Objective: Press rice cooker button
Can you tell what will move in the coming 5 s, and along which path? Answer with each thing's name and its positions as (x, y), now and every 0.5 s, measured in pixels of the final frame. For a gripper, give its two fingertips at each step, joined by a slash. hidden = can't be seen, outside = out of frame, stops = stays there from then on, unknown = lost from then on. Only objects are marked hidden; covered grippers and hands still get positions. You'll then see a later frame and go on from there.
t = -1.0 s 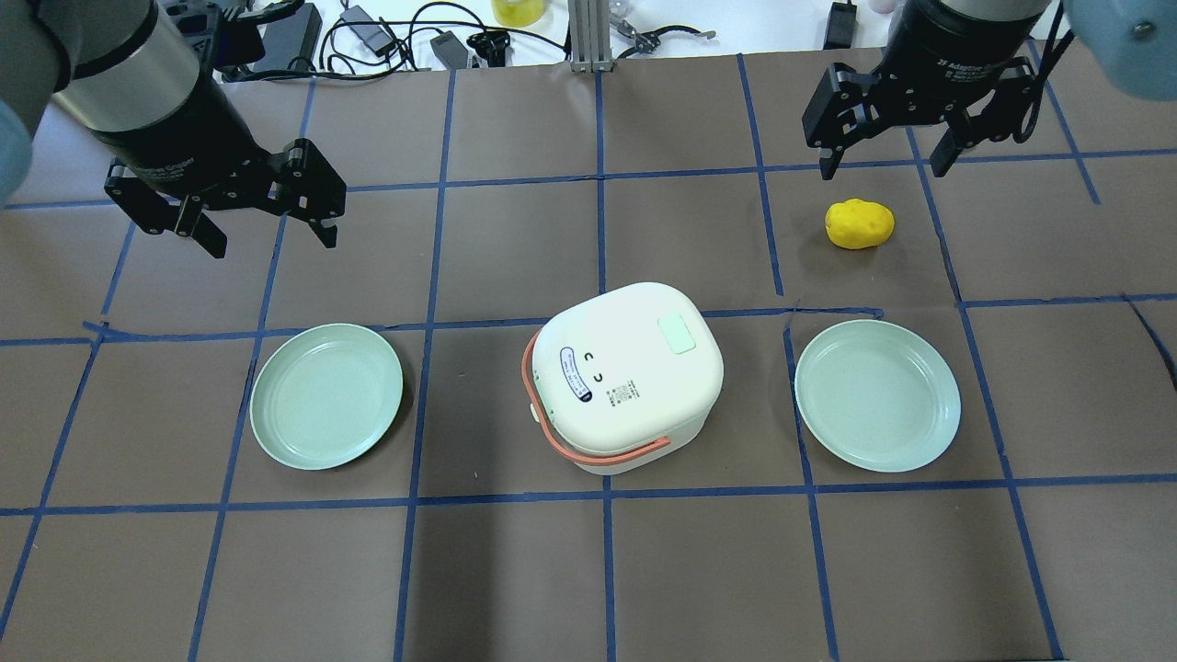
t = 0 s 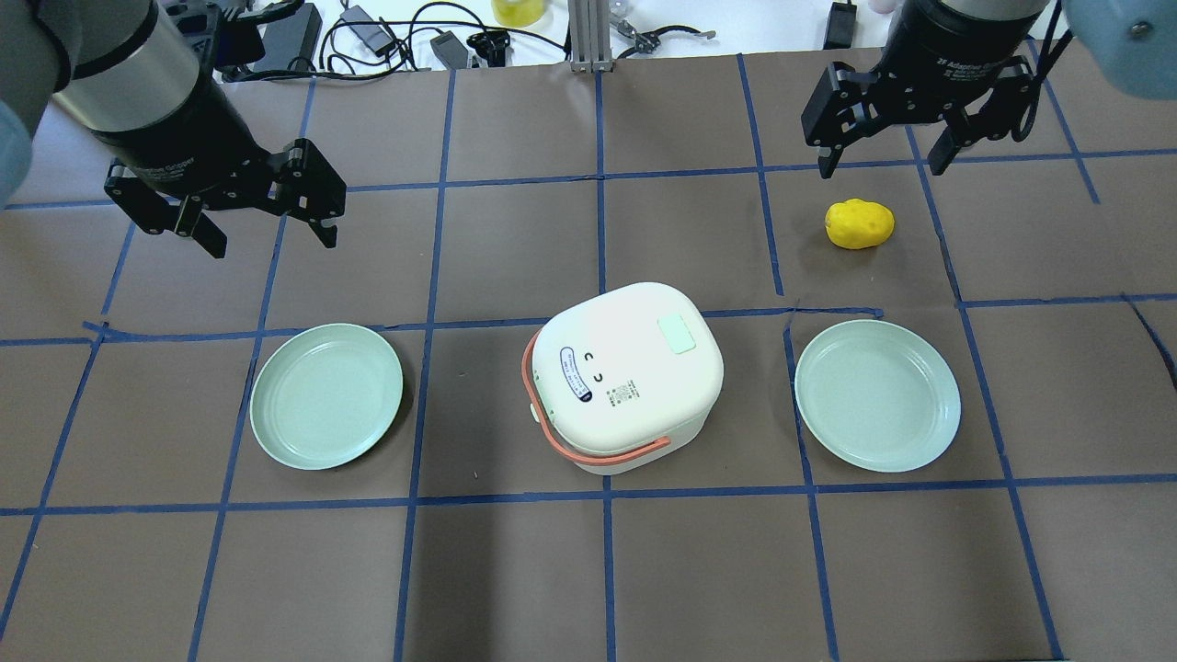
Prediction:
robot's right gripper: (829, 168)/(931, 165) (829, 172)/(932, 169) (815, 175)/(917, 173) (760, 210)/(816, 209) (732, 268)/(732, 268) (687, 307)/(687, 307) (678, 322)/(678, 322) (679, 333)/(679, 333) (678, 336)/(678, 336) (678, 337)/(678, 337) (670, 305)/(670, 305)

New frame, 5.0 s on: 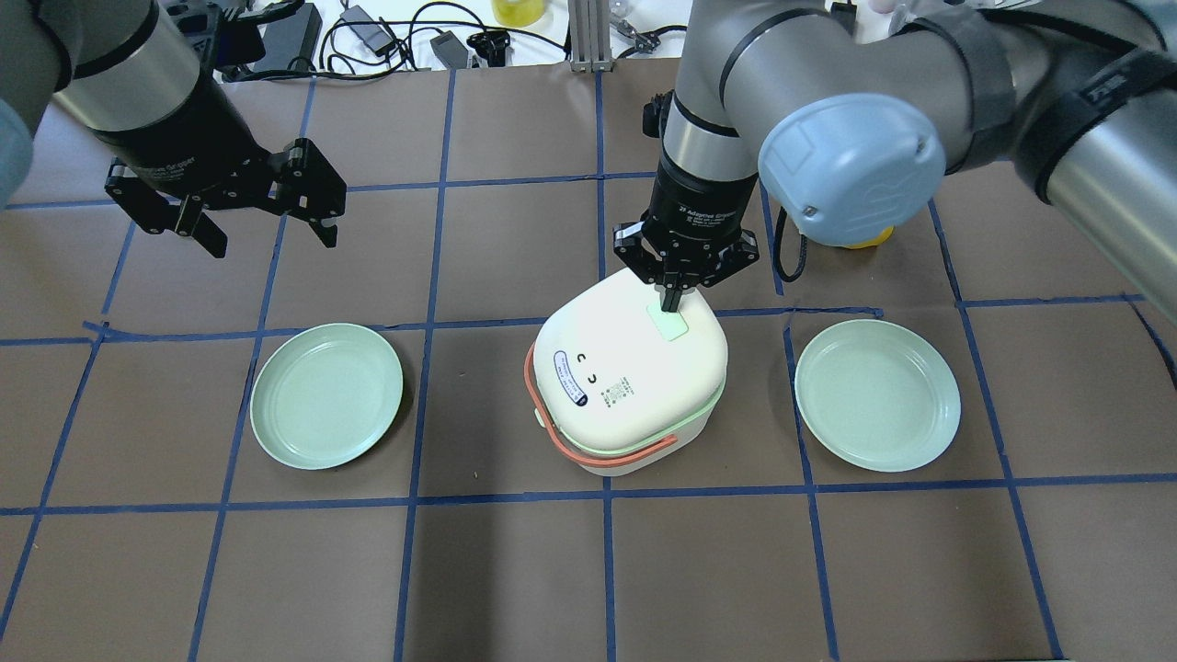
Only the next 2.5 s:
robot's right gripper: (670, 305)/(670, 305) (667, 241)/(691, 243) (707, 175)/(803, 183) (803, 161)/(904, 164) (815, 169)/(917, 169) (816, 170)/(918, 169)

